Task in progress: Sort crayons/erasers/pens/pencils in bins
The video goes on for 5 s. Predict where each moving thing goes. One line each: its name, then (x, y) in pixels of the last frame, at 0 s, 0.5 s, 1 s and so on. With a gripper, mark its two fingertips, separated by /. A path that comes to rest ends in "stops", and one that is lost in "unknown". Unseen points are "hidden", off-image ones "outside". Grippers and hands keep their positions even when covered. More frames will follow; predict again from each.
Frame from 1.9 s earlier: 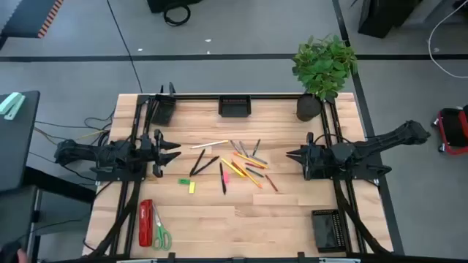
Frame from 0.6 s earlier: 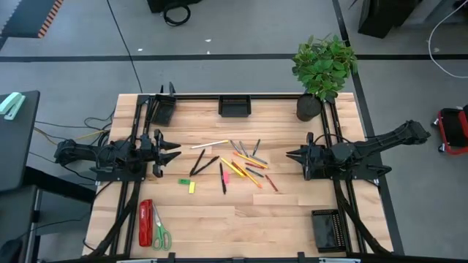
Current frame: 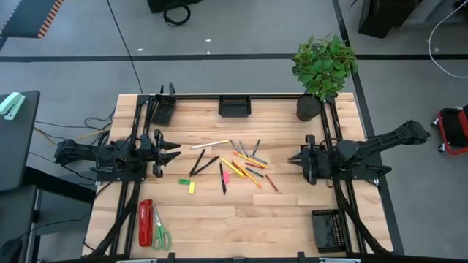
robot's left gripper: (181, 146)/(181, 152) (178, 142)/(178, 148) (173, 113)/(176, 118) (220, 114)/(222, 120) (219, 123)/(221, 129) (224, 120)/(226, 126) (226, 118)/(227, 125) (228, 111)/(229, 117) stops
robot's right gripper: (288, 163)/(288, 162) (293, 176)/(292, 175) (285, 158)/(285, 156) (271, 161)/(274, 157) (272, 183)/(275, 179) (273, 184)/(275, 181) (275, 182)/(276, 180) (272, 173)/(273, 172) (274, 175)/(279, 171) stops

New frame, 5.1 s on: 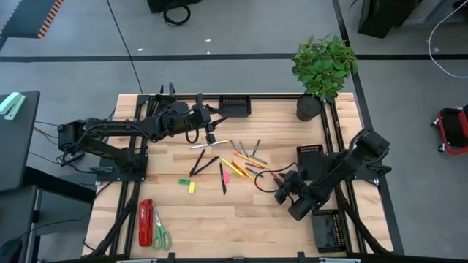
red crayon: (278, 180) (279, 184) (279, 183) (280, 174) hidden hidden hidden hidden (309, 169) stops
robot's left gripper: (226, 111)/(227, 117) (225, 112)/(227, 118) (226, 112)/(227, 118) (225, 113)/(227, 119) (225, 116)/(226, 121) (225, 123)/(226, 128) (226, 128)/(226, 133) stops
robot's right gripper: (275, 179)/(279, 174) (274, 179)/(277, 175) (275, 178)/(276, 177) (277, 173)/(277, 172) (302, 159)/(303, 158) (305, 161)/(306, 160) (309, 170)/(310, 169) (306, 170)/(309, 166) (277, 172)/(280, 166) (262, 171)/(266, 166) (256, 174)/(260, 168)

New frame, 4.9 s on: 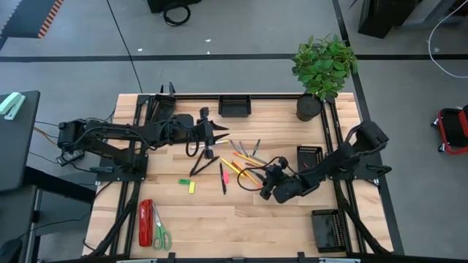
dark blue crayon: (254, 172) (254, 172) (255, 172) (264, 171) (281, 168) (296, 166) (301, 166) (304, 167) (305, 169) (304, 164) hidden
robot's right gripper: (256, 174)/(260, 168) (256, 174)/(258, 171) (258, 174)/(259, 172) (259, 171)/(259, 170) (284, 163)/(284, 163) (298, 165)/(299, 165) (305, 166)/(306, 166) (307, 170)/(308, 169) (307, 170)/(308, 169) (306, 167)/(306, 167) (315, 161)/(315, 160)

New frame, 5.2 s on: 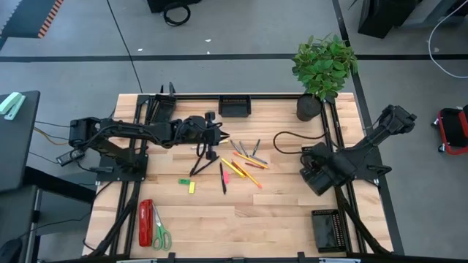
black mesh bin: (315, 162) (315, 162) (311, 163) (309, 163) (305, 164) stops
robot's left gripper: (229, 136)/(229, 137) (228, 147)/(227, 148) (227, 148)/(227, 148) (227, 148)/(227, 148) (227, 148)/(227, 149) (227, 148)/(227, 149) (227, 148)/(227, 149) (226, 148)/(226, 149) stops
robot's right gripper: (317, 163)/(318, 163) (315, 168)/(316, 167) (307, 168)/(308, 168) (310, 174)/(312, 173) (302, 175)/(303, 175) (303, 168)/(304, 168) (300, 166)/(304, 164) (277, 160)/(282, 156) (259, 169)/(262, 165) (250, 182)/(254, 178) (255, 185)/(258, 181)

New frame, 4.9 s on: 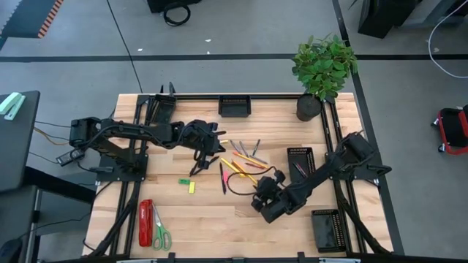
yellow pencil: (247, 175) (247, 175) (247, 175) (252, 168) (261, 157) (263, 137) (254, 111) (245, 107) (243, 102) (240, 108) (239, 110)
robot's left gripper: (225, 151)/(225, 151) (225, 153)/(225, 154) (224, 159)/(223, 159) (225, 160)/(225, 160) (224, 160)/(224, 160) (224, 152)/(223, 153) (222, 127)/(222, 127) (220, 122)/(220, 122) (218, 118)/(218, 118) (218, 118)/(218, 118) (219, 114)/(219, 115)
robot's right gripper: (254, 185)/(258, 181) (255, 185)/(259, 181) (257, 184)/(258, 183) (256, 183)/(257, 182) (267, 168)/(268, 167) (272, 144)/(273, 143) (264, 117)/(265, 115) (254, 111)/(255, 110) (253, 105)/(253, 104) (254, 109)/(255, 106) (259, 123)/(260, 119)

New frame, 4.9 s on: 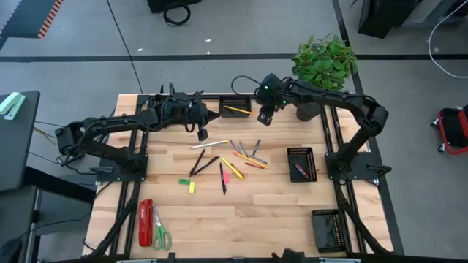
robot's left gripper: (219, 115)/(219, 116) (220, 110)/(220, 111) (223, 116)/(223, 117) (230, 108)/(230, 108) (223, 95)/(223, 96) (222, 97)/(222, 98) (221, 97)/(221, 98) (219, 98)/(220, 100) (213, 100)/(213, 101) (217, 107)/(217, 108) (218, 108)/(218, 108)
robot's right gripper: (259, 114)/(261, 110) (257, 147)/(259, 143) (255, 157)/(257, 153) (257, 151)/(258, 148) (258, 141)/(260, 140) (258, 140)/(261, 139) (256, 147)/(259, 143) (254, 149)/(255, 144) (248, 162)/(249, 158) (256, 164)/(257, 160) (257, 167)/(258, 164)

